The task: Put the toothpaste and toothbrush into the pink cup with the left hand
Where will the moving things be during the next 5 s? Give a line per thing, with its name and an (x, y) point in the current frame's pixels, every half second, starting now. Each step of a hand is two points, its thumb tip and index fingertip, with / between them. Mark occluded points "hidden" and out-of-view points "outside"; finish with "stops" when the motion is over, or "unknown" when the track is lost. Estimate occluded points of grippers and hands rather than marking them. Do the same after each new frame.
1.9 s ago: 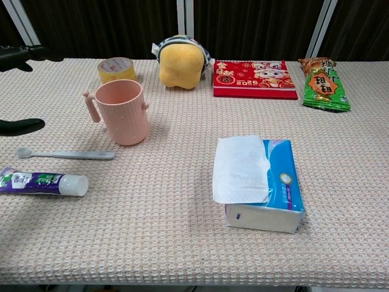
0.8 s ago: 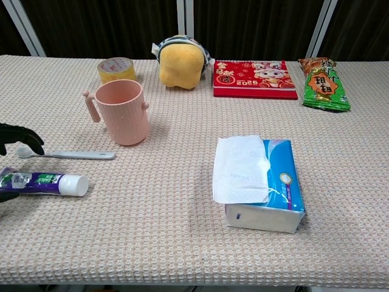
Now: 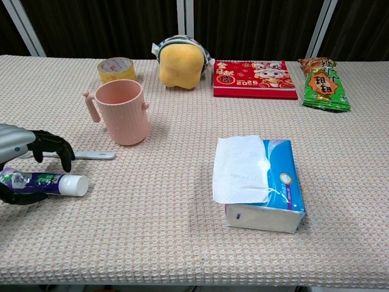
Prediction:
purple toothpaste tube: (41, 183) (40, 185) (36, 155) (38, 105) (36, 15) (96, 30) (106, 55) (113, 78) (115, 90) (117, 84) (118, 79)
left robot hand: (47, 196)/(68, 170) (49, 195)/(63, 176) (37, 160)/(46, 132) (17, 100)/(22, 75) (13, 4)/(18, 0) (82, 12)/(80, 9) (98, 44)/(95, 39) (109, 75)/(106, 61) (112, 89)/(113, 66) (114, 83)/(114, 60) (115, 78)/(114, 55)

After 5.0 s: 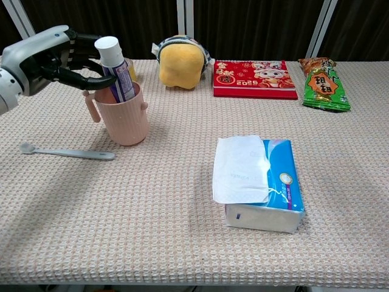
purple toothpaste tube: (118, 79) (115, 83) (115, 87) (117, 92) (111, 93) stops
left robot hand: (115, 78)/(114, 55) (113, 82)/(114, 58) (112, 88)/(119, 63) (115, 95)/(126, 69) (113, 91)/(126, 67) (77, 38)/(81, 2) (23, 86)/(38, 49) (46, 135)/(64, 110) (64, 158)/(79, 141) (72, 164)/(82, 150) (74, 158)/(80, 150)

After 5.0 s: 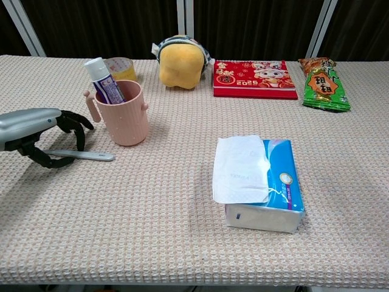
light grey toothbrush: (67, 153) (66, 153) (44, 126) (2, 64) hidden (66, 1) (96, 7) (120, 19) (131, 36) (131, 41) (136, 79)
left robot hand: (74, 158)/(80, 150) (74, 158)/(79, 151) (51, 128)/(55, 120) (1, 66)/(2, 55) outside outside (106, 0)/(109, 0) (118, 11)/(122, 6) (131, 30)/(134, 22) (131, 36)/(133, 27) (126, 28)/(140, 20)

